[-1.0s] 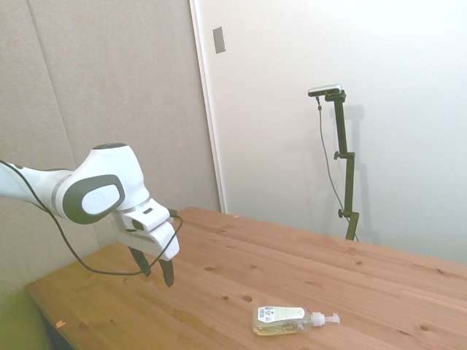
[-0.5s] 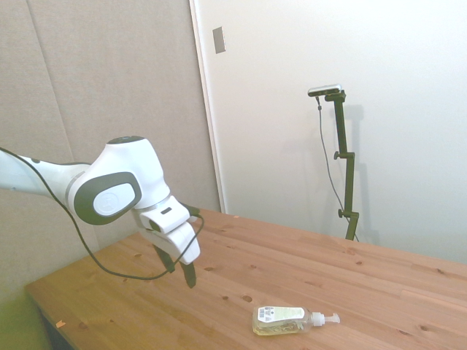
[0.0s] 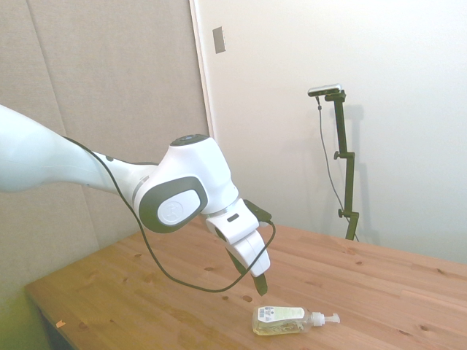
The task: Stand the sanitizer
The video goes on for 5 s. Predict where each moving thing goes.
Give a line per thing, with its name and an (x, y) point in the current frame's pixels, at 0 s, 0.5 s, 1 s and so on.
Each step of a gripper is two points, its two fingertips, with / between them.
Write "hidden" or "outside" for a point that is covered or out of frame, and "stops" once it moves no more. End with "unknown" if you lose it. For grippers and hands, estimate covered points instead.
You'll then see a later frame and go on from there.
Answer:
clear sanitizer pump bottle: (290, 321) (290, 321) (290, 321) (290, 321) (290, 321) (291, 317) (293, 295) (295, 273) (295, 249) stops
gripper: (263, 290)/(244, 270) (317, 309)/(301, 283) (340, 330)/(324, 302) (341, 337)/(325, 309) (339, 334)/(326, 310) (333, 325)/(327, 314) (325, 296)/(325, 296) (314, 243)/(313, 243) (294, 221)/(294, 220) (289, 223)/(289, 222) (290, 226)/(288, 223)

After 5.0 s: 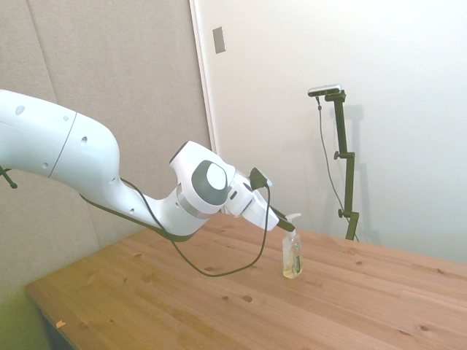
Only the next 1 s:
gripper: (290, 226)/(288, 223) (288, 238)/(280, 229) (277, 256)/(262, 243)

